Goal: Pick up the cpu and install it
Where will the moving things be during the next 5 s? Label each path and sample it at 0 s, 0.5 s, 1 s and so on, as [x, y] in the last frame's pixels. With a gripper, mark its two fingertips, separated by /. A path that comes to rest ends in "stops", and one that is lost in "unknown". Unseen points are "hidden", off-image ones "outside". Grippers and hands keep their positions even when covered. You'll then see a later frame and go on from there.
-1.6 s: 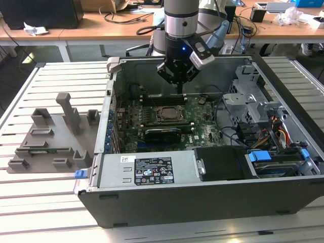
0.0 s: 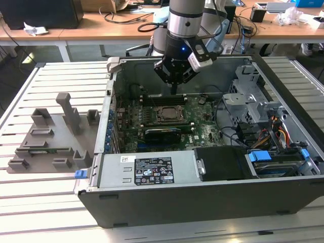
gripper: [174, 96]/[174, 96] [174, 92]/[174, 92] [174, 87]/[174, 87] [174, 87]/[174, 87] [174, 87]/[174, 87] [174, 88]/[174, 88] [174, 88]/[173, 88] [172, 88]/[172, 88] [170, 88]/[170, 88] stops

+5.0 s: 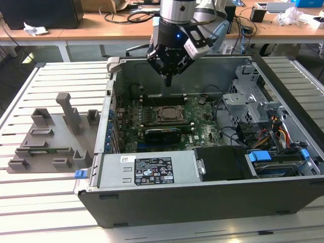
gripper: [168, 88]/[168, 88] [167, 88]/[167, 88] [166, 87]/[166, 87] [163, 87]/[163, 87] [152, 89]/[152, 89] [147, 91]/[146, 91] [145, 93]/[144, 93] [144, 94]/[144, 94] [144, 94]/[144, 94] [145, 94]/[145, 94] [148, 94]/[147, 94]

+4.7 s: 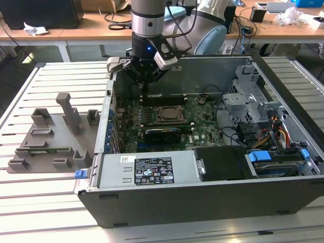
thin metal CPU socket lever: [152, 100] [153, 99] [154, 99] [155, 99] [156, 99] [159, 100] [162, 101] [165, 102] stops
gripper: [146, 94]/[146, 94] [149, 94]/[148, 94] [151, 94]/[151, 94] [153, 94]/[153, 94] [155, 94]/[154, 94] [157, 94]/[157, 94] [158, 94]/[158, 94] stops

